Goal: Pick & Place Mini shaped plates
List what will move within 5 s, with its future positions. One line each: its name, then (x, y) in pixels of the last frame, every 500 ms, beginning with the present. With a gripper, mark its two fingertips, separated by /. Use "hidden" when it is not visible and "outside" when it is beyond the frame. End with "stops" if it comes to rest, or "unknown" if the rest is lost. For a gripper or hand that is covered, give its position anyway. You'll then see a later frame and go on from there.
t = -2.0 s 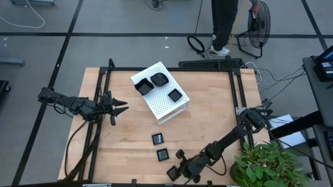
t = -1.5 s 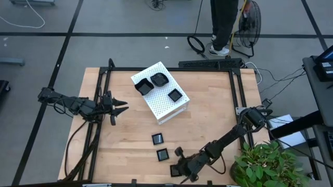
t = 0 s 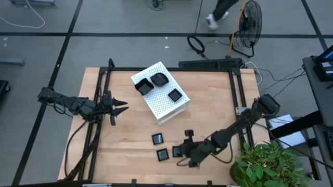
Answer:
small black square plate: (177, 151) (177, 152) (178, 152) (178, 152) (176, 153) (177, 153) (176, 151) (173, 146) (171, 141) (173, 120) (175, 98)
robot's right gripper: (178, 150)/(178, 147) (179, 147)/(179, 141) (178, 149)/(178, 143) (177, 151)/(177, 146) (176, 150)/(176, 146) (177, 150)/(177, 146) (177, 149)/(177, 148) (177, 147)/(177, 147) (174, 136)/(174, 136) (179, 94)/(179, 94) (181, 88)/(181, 88)

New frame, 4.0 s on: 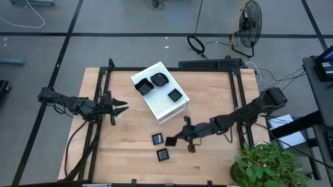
small black square plate: (171, 141) (173, 120) (175, 98) (175, 95) stops
robot's left gripper: (128, 103)/(129, 107) (128, 103)/(129, 107) (128, 103)/(129, 107) (128, 103)/(129, 107) (128, 103)/(129, 107) (128, 103)/(129, 107) (128, 103)/(129, 107) (128, 101)/(129, 105) (130, 103)/(131, 107) (148, 122)/(148, 131) (156, 132)/(157, 140)
robot's right gripper: (174, 136)/(174, 136) (179, 94)/(179, 94) (181, 88)/(181, 88) (180, 89)/(181, 89) (179, 90)/(180, 88) (195, 93)/(195, 90) (197, 105)/(196, 102) (198, 106)/(198, 103) (198, 101)/(198, 98) stops

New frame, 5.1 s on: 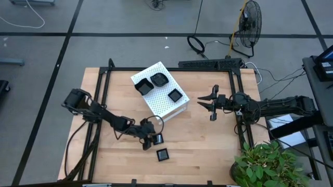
small black square plate: (158, 139) (158, 139) (157, 139) (160, 144) (164, 122) (168, 94) (171, 90) (171, 91) (172, 92) (173, 93) (174, 94)
robot's left gripper: (156, 133)/(157, 140) (156, 134)/(157, 139) (156, 135)/(156, 137) (160, 142)/(160, 142) (162, 119)/(162, 119) (166, 88)/(167, 89) (168, 86)/(168, 86) (168, 87)/(168, 87) (169, 87)/(169, 88) (171, 86)/(171, 89) (163, 82)/(167, 94)
robot's right gripper: (198, 100)/(199, 96) (198, 100)/(199, 97) (198, 101)/(199, 98) (198, 101)/(199, 98) (199, 98)/(199, 95) (186, 93)/(189, 87) (176, 92)/(178, 88) (175, 91)/(177, 88) (175, 91)/(175, 89) (175, 89)/(175, 89) (172, 89)/(172, 89)

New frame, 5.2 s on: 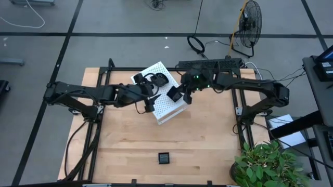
small black square plate: (164, 158) (164, 158) (164, 158) (164, 158) (164, 158) (164, 158) (164, 158) (164, 158) (163, 160) (162, 146) (162, 101)
robot's left gripper: (157, 82)/(161, 93) (155, 83)/(158, 93) (155, 83)/(158, 93) (157, 91)/(159, 100) (163, 132)/(161, 140) (166, 145)/(163, 153) (164, 148)/(162, 157) (164, 148)/(163, 157) (162, 155)/(162, 156) (161, 143)/(161, 143) (159, 100)/(159, 100)
robot's right gripper: (175, 88)/(175, 88) (178, 89)/(178, 89) (178, 90)/(178, 89) (178, 87)/(179, 84) (179, 90)/(179, 86) (178, 95)/(178, 90) (177, 100)/(177, 96) (178, 105)/(177, 100) (178, 105)/(177, 100) (178, 105)/(177, 100) (176, 96)/(176, 92)

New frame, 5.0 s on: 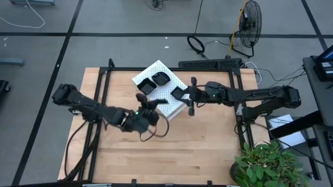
small black square plate: (162, 101) (164, 93) (164, 92) (165, 92) (168, 92) (173, 91) (178, 91) stops
robot's left gripper: (159, 100)/(159, 100) (161, 91)/(161, 91) (161, 89)/(161, 90) (165, 92)/(165, 93) (167, 101)/(168, 108) (151, 99)/(153, 109) (151, 99)/(153, 106) (151, 99)/(153, 106) (151, 99)/(153, 106) (151, 99)/(153, 106) (131, 93)/(132, 102)
robot's right gripper: (176, 96)/(176, 92) (169, 97)/(171, 91) (169, 90)/(171, 87) (170, 88)/(170, 88) (170, 88)/(170, 88) (176, 79)/(176, 79) (182, 88)/(182, 88) (181, 89)/(181, 89) (180, 89)/(180, 86) (179, 84)/(180, 79) (193, 77)/(195, 73)

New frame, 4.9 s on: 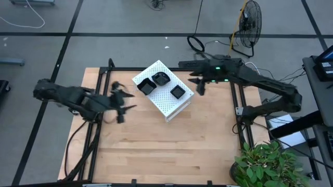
robot's left gripper: (137, 96)/(139, 105) (114, 84)/(115, 92) (119, 90)/(120, 97) (128, 103)/(127, 112) (132, 112)/(131, 120) (131, 111)/(130, 119) (129, 110)/(127, 118) stops
robot's right gripper: (187, 78)/(189, 74) (213, 84)/(215, 79) (208, 96)/(209, 93) (208, 98)/(209, 94) (211, 96)/(211, 92) (210, 97)/(210, 93) (209, 94)/(210, 91) (209, 93)/(211, 90) (214, 95)/(217, 92) (210, 108)/(211, 104) (210, 111)/(211, 106)

